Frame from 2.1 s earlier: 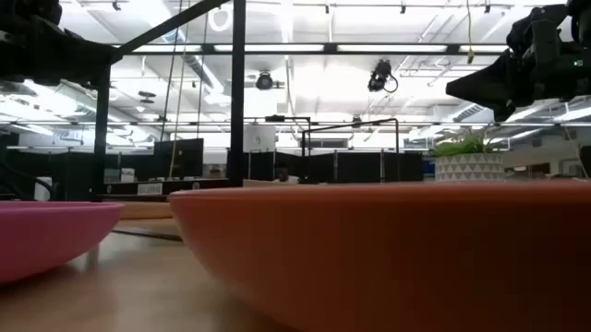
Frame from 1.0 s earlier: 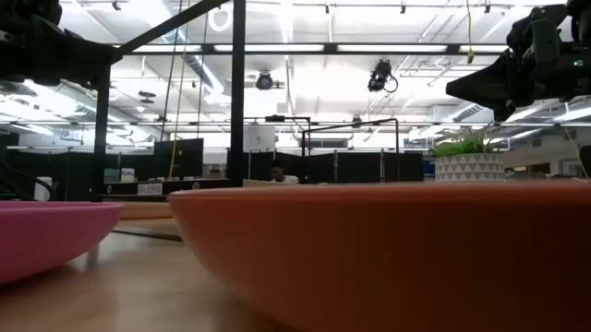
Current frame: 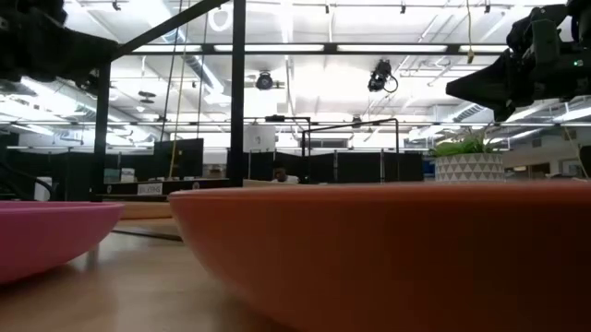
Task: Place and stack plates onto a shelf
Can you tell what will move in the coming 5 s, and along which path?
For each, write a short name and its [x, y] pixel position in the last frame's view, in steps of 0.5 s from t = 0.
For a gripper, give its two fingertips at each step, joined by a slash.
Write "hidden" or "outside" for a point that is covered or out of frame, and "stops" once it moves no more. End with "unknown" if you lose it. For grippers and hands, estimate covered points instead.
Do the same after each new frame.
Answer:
robot's left gripper: [118, 46]/[118, 46] outside [144, 1]/[144, 1] [213, 53]/[213, 53] [237, 121]/[237, 121] [252, 133]/[253, 132] [228, 170]/[230, 172] [218, 195]/[217, 200] [218, 196]/[217, 199] [214, 200]/[212, 205] [209, 209]/[207, 211]
robot's right gripper: [445, 89]/[445, 91] [445, 89]/[445, 91] [445, 83]/[444, 86] [441, 92]/[440, 95] [435, 93]/[434, 96] [431, 113]/[430, 115] [431, 119]/[429, 120] [432, 114]/[430, 115] stops

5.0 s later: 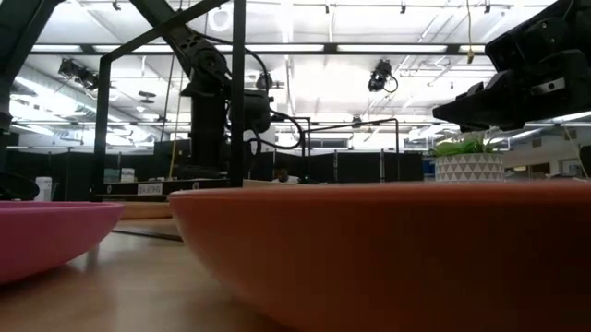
blue plate: hidden [242, 159] [307, 159] [317, 171] stops
peach plate: [139, 209] [139, 209] [139, 209] [139, 209] [139, 209] [139, 209] [139, 209] [129, 208] [145, 187] [238, 125] [242, 126]
robot's left gripper: [209, 209]/[207, 211] [236, 149]/[236, 149] [263, 153]/[262, 154] [277, 165]/[271, 168] [246, 139]/[241, 141] [169, 173]/[178, 177] [161, 198]/[175, 203] [154, 212]/[164, 216] [176, 185]/[176, 185] [228, 112]/[227, 112] [200, 115]/[199, 115]

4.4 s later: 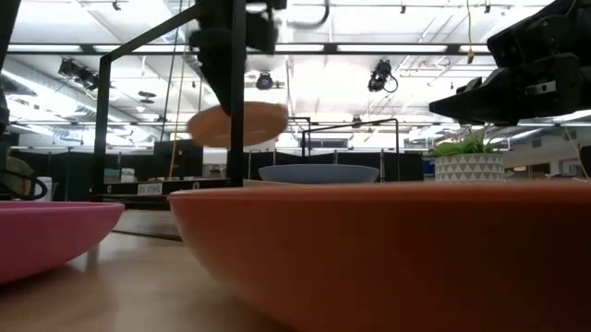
peach plate: [237, 125] [241, 126] [245, 127] [249, 128] [245, 147] [241, 165] [241, 165] [241, 165] [233, 166] [219, 169] [213, 170]
robot's left gripper: [231, 114]/[231, 114] [203, 117]/[202, 117] [192, 114]/[190, 113] [195, 113]/[192, 112] [209, 110]/[205, 108] [228, 107]/[219, 103] [278, 114]/[279, 115] [289, 140]/[294, 140] [278, 159]/[280, 158] [293, 101]/[295, 97] outside

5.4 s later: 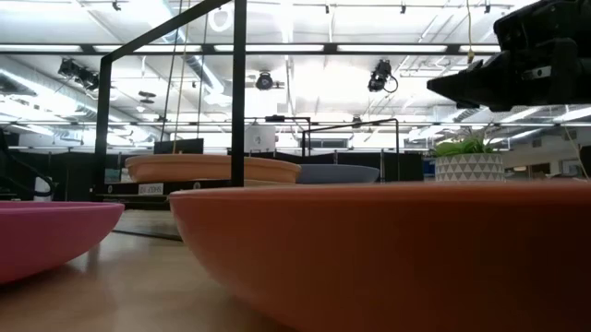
peach plate: hidden hidden hidden hidden hidden hidden hidden [9, 164] [85, 120] [162, 76] [223, 48]
robot's left gripper: outside outside outside outside [16, 198]/[29, 199] outside/[15, 218] outside outside outside outside [262, 17]/[262, 16]
robot's right gripper: [429, 83]/[426, 84] [426, 82]/[424, 82] [420, 73]/[418, 74] [419, 70]/[417, 70] [420, 70]/[418, 71] [420, 78]/[418, 79] [420, 78]/[418, 79] [420, 78]/[418, 79] [420, 82]/[418, 83] [421, 88]/[419, 90] [422, 92]/[419, 93]

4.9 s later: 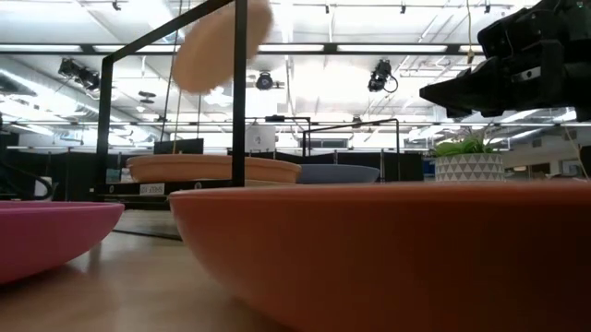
peach plate: [223, 41] [222, 77] [222, 113] [221, 145] [215, 162] stops
pink plate: [23, 240] [23, 240] [23, 240] [23, 240] [23, 240] [23, 240] [23, 240] [23, 240] [23, 240] [23, 240] [20, 218]
robot's left gripper: outside [260, 44]/[260, 44] [248, 52]/[251, 45] [278, 44]/[285, 27] [315, 68]/[324, 51] outside outside outside outside outside outside
robot's right gripper: [422, 91]/[419, 93] [422, 95]/[419, 96] [422, 95]/[419, 96] [422, 94]/[419, 95] [422, 94]/[419, 95] [426, 114]/[423, 116] [427, 117]/[424, 119] [425, 110]/[422, 112] [422, 96]/[419, 97] stops

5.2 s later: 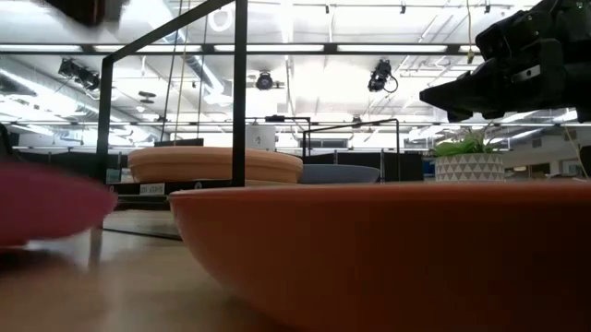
pink plate: [18, 203] hidden hidden [289, 108] [318, 136] [319, 170] stops
robot's left gripper: outside outside outside [302, 88]/[303, 88] [302, 127]/[301, 128] [318, 90]/[316, 96] outside [314, 25]/[313, 24] [277, 15]/[276, 15] [256, 31]/[255, 29] outside
robot's right gripper: [422, 94]/[419, 95] [425, 102]/[422, 103] [426, 105]/[423, 107] [427, 108]/[424, 110] [431, 111]/[428, 113] [435, 111]/[431, 113] [447, 138]/[445, 139] [432, 170]/[430, 167] [467, 217]/[469, 213] [475, 212]/[476, 212] [460, 138]/[460, 138]

